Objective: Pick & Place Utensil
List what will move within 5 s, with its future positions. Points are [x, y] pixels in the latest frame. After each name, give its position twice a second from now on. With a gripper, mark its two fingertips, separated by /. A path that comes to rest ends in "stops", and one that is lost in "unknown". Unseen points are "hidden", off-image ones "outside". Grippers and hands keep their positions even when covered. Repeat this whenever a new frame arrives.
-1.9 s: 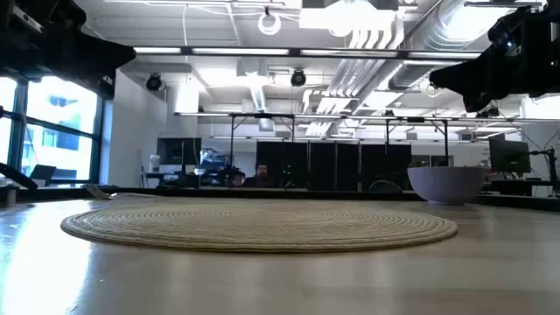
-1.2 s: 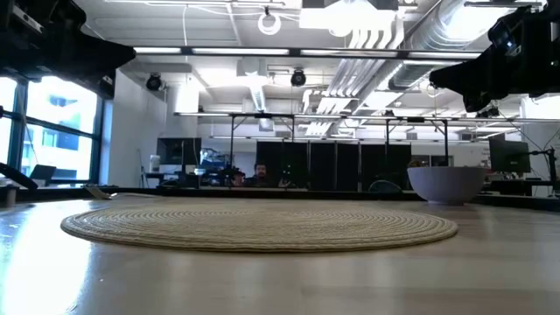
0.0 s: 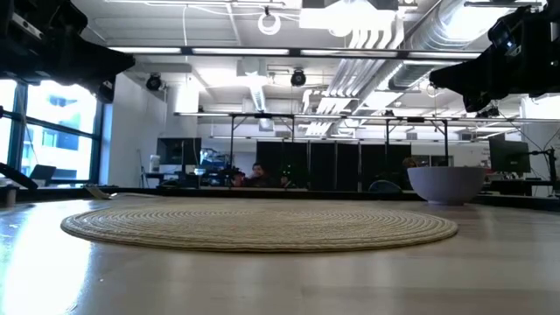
robot's left gripper: [133, 69]/[133, 69] [132, 68]/[132, 68] [137, 70]/[137, 70] [131, 63]/[122, 56] [119, 56]/[47, 18] [62, 37]/outside [86, 68]/outside [77, 67]/outside [23, 70]/outside outside outside

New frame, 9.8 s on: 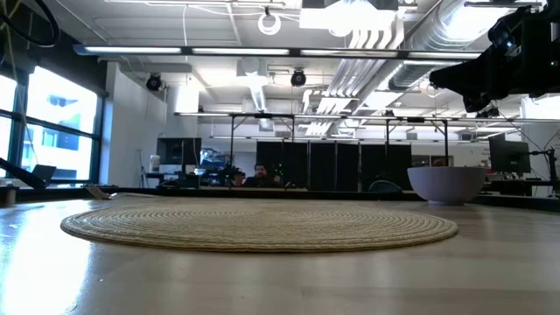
orange cup: hidden hidden hidden hidden hidden hidden [47, 46] [155, 40] [260, 82] [320, 122] [331, 153]
robot's left gripper: outside outside outside outside outside outside [143, 63]/[42, 29] [209, 64]/[163, 31] [275, 114]/[280, 103] [323, 143]/[340, 136] [325, 171]/[346, 167]

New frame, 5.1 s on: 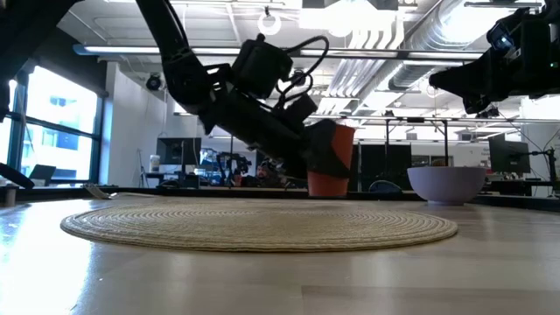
robot's left gripper: [323, 175]/[343, 171] [324, 173]/[345, 169] [325, 180]/[347, 177] [324, 180]/[349, 177] [324, 184]/[348, 182] [321, 189]/[346, 186] [316, 192]/[341, 191] [317, 195]/[342, 194] [313, 193]/[338, 193] [301, 189]/[323, 189] [239, 154]/[259, 157]

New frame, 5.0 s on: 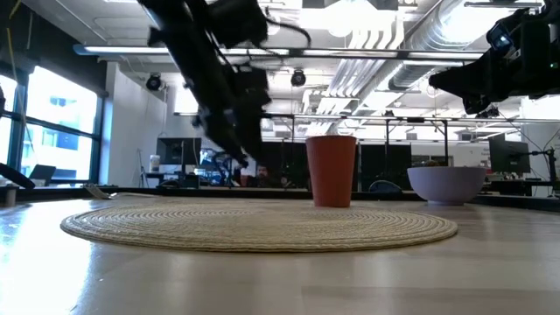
robot's left gripper: [239, 154]/[259, 157] [217, 138]/[235, 141] [196, 137]/[209, 128] [195, 124]/[203, 106] [204, 109]/[209, 88] [206, 100]/[213, 81] stops
robot's right gripper: [430, 80]/[430, 81] [430, 81]/[429, 81] [429, 84]/[428, 84] [428, 80]/[428, 81] [425, 79]/[425, 80] [403, 99]/[410, 101] [399, 139]/[414, 139] [411, 167]/[425, 166] [416, 177]/[426, 176] [416, 176]/[422, 175] [418, 176]/[419, 176]

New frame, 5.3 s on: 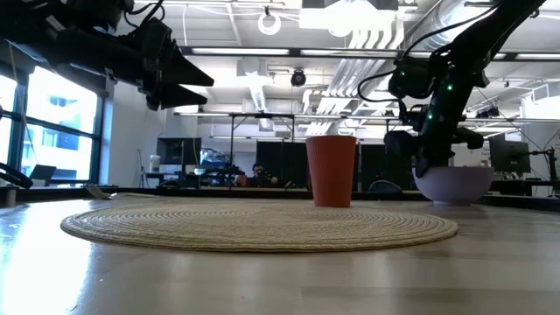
lavender bowl: [452, 185] [452, 185] [455, 184] [453, 174] [447, 157] [461, 155] [465, 144] [393, 123] [326, 127] [281, 145] [276, 153]
robot's right gripper: [418, 176]/[419, 176] [418, 177]/[419, 177] [420, 175]/[420, 175] [419, 167]/[419, 167] [413, 147]/[413, 147] [422, 140]/[422, 140] [432, 126]/[432, 126] [366, 98]/[367, 98] [263, 80]/[263, 80] [241, 116]/[241, 116] [247, 127]/[247, 127]

